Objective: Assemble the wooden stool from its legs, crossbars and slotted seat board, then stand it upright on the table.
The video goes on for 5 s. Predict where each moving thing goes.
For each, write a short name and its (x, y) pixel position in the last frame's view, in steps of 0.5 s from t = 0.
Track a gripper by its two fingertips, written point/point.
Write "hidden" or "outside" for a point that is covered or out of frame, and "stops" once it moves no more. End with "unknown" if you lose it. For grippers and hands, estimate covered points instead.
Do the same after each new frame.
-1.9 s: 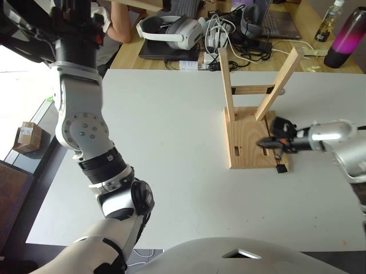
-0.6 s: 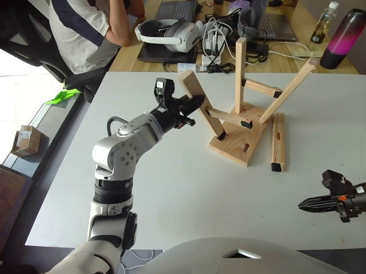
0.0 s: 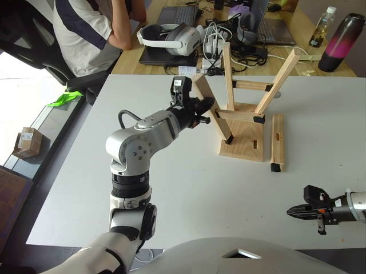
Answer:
wooden stool seat with two legs: (250, 111) (245, 111) (244, 110) (242, 108) stops
wooden leg with crossbar: (220, 110) (208, 105) (207, 106) stops
slotted wooden leg: (278, 142) (278, 142) (278, 142) (278, 142) (278, 142) (288, 144) (300, 140) (293, 117) (258, 67) (228, 29) (225, 33)
left gripper: (209, 96)/(214, 99) (196, 92)/(201, 95) (176, 66)/(199, 73) (156, 39)/(197, 50) (141, 18)/(196, 33) (137, 19)/(193, 31) (118, 9)/(175, 17) (126, 3)/(181, 7) (176, 2)/(221, 3) (210, 1)/(247, 0) (206, 4)/(241, 4)
right gripper: (287, 213)/(287, 211) (278, 210)/(278, 208) (277, 184)/(278, 183) (275, 159)/(277, 157) (273, 138)/(276, 136) (278, 149)/(280, 147) (292, 146)/(295, 144) (287, 129)/(293, 122) (252, 88)/(269, 70) (223, 56)/(247, 34) (224, 63)/(246, 39)

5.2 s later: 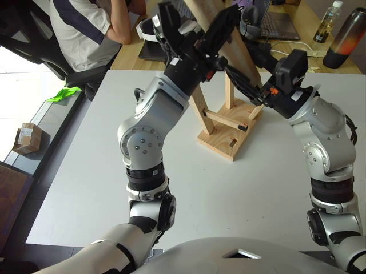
wooden stool seat with two legs: (241, 107) (241, 107) (241, 107) (241, 107) (241, 107) (241, 107) (241, 107) (241, 107) (250, 108) (259, 109) (258, 109)
wooden leg with crossbar: (207, 108) (207, 108) (207, 108) (207, 108) (207, 108) (207, 108) (207, 108) (207, 108) (235, 118) (262, 127) (276, 128)
slotted wooden leg: (224, 35) (213, 29) (250, 45) (249, 53) (253, 43) (280, 17) (299, 87) (302, 75) (310, 96) (317, 116) (321, 110)
left gripper: (204, 6)/(238, 5) (220, 0)/(231, 3) (243, 53)/(256, 83) (241, 61)/(255, 90) outside outside (173, 108)/(194, 126) (197, 123)/(217, 143) (222, 126)/(243, 146) (246, 128)/(268, 149) (247, 122)/(272, 142)
right gripper: (224, 66)/(246, 41) (273, 29)/(289, 0) (244, 57)/(274, 27) (239, 53)/(270, 30) (270, 20)/(293, 13) (326, 0)/(337, 0) (311, 66)/(319, 66) (317, 51)/(326, 52) (325, 74)/(332, 75) (332, 96)/(339, 98) (328, 92)/(335, 94)

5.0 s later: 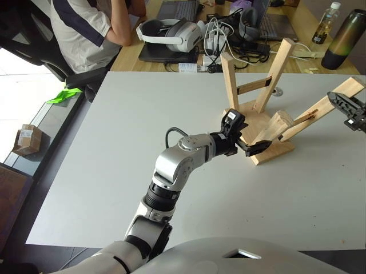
wooden stool seat with two legs: (258, 109) (256, 111) (253, 110) (247, 103) (242, 98) (240, 97) (240, 98) (240, 99) (238, 100) (236, 100) (233, 101)
wooden leg with crossbar: (276, 128) (276, 129) (275, 127) (272, 118) (279, 107) (285, 104) (287, 105) (288, 107) (279, 108) (270, 109) (264, 110)
slotted wooden leg: (321, 110) (317, 111) (313, 108) (306, 98) (297, 80) (294, 74) (297, 77) (298, 79) (296, 81) (293, 83) (289, 85)
left gripper: (247, 122)/(272, 142) (245, 119)/(270, 138) (242, 112)/(268, 131) (240, 100)/(269, 114) (240, 96)/(270, 108) (241, 96)/(270, 108) (242, 97)/(271, 110) (243, 99)/(272, 111) stops
right gripper: (328, 92)/(335, 94) (319, 95)/(327, 95) (307, 103)/(324, 97) (299, 99)/(320, 92) outside outside outside (268, 76)/(274, 74) outside outside outside

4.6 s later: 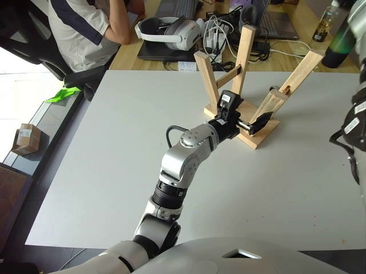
wooden stool seat with two legs: (236, 100) (232, 101) (229, 101) (223, 101) (218, 101) (220, 102) (223, 99) (222, 95) (221, 96) (221, 99) (219, 98)
wooden leg with crossbar: (268, 109) (263, 110) (257, 111) (247, 112) (242, 112) (236, 115) (228, 114) (226, 108) (235, 108) (265, 111) (268, 110)
slotted wooden leg: (293, 84) (288, 85) (283, 86) (275, 88) (271, 90) (269, 95) (270, 96) (268, 92) (270, 88) (277, 78) (276, 76)
left gripper: (243, 99)/(273, 112) (243, 100)/(273, 113) (243, 102)/(272, 114) (241, 102)/(270, 115) (238, 103)/(267, 115) (203, 80)/(235, 82) (149, 46)/(183, 33) (147, 51)/(180, 37) (179, 62)/(212, 54) (256, 77)/(289, 87) (119, 61)/(154, 69)
right gripper: outside outside (299, 27)/(304, 25) (291, 27)/(297, 24) (281, 27)/(287, 25) (244, 58)/(249, 56) (229, 96)/(233, 92) (223, 77)/(234, 72) (221, 63)/(244, 54) outside (329, 97)/(332, 94)

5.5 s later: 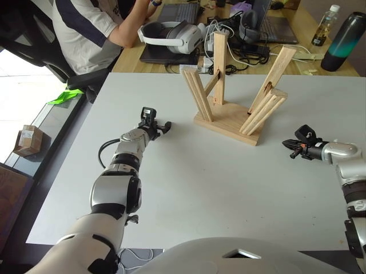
wooden stool seat with two legs: (218, 101) (217, 100) (217, 100) (217, 100) (218, 100) (220, 101) (227, 105) (227, 105) (227, 105) (227, 105) (221, 105)
wooden leg with crossbar: (264, 112) (265, 111) (265, 111) (265, 111) (265, 111) (271, 110) (285, 109) (285, 109) (285, 109) (285, 109) (278, 111)
left gripper: (149, 118)/(170, 122) (160, 108)/(180, 111) (158, 105)/(177, 107) (168, 87)/(174, 87) (188, 89)/(190, 90) (200, 99)/(201, 101) (199, 110)/(200, 113) (178, 117)/(179, 119) (190, 124)/(191, 126) (192, 129)/(192, 131) (197, 131)/(197, 132)
right gripper: (282, 143)/(284, 141) (267, 132)/(268, 130) (269, 124)/(271, 122) (278, 104)/(280, 101) (288, 91)/(291, 89) (304, 90)/(307, 88) (300, 103)/(303, 101) (281, 132)/(283, 130) (274, 134)/(275, 132) (273, 132)/(274, 130) (268, 135)/(269, 133)

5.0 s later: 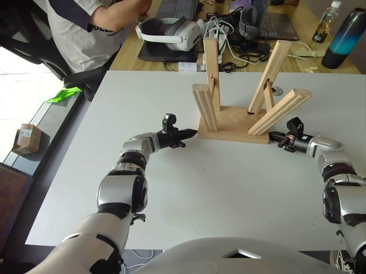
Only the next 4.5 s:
wooden stool seat with two legs: (221, 105) (220, 113) (216, 140) (218, 139) (216, 139) (216, 139) stops
wooden leg with crossbar: (278, 111) (280, 120) (285, 156) (291, 147) (286, 126) (279, 119) (271, 115) (263, 111) stops
slotted wooden leg: (269, 77) (269, 84) (272, 110) (271, 111) (261, 109) (257, 112) (253, 117) (249, 122) stops
left gripper: (197, 131)/(197, 132) (195, 142)/(196, 144) (197, 164)/(197, 167) (197, 160)/(197, 163) (195, 155)/(196, 158) (188, 144)/(189, 146) (175, 129)/(177, 131) (163, 114)/(166, 116) (117, 114)/(133, 112) (100, 122)/(123, 118)
right gripper: (268, 135)/(269, 133) (269, 143)/(269, 140) (271, 172)/(272, 170) (274, 175)/(274, 173) (278, 169)/(279, 167) (279, 164)/(280, 162) (279, 158)/(279, 155) (279, 151)/(279, 149) (279, 143)/(285, 130) (268, 122)/(271, 127)

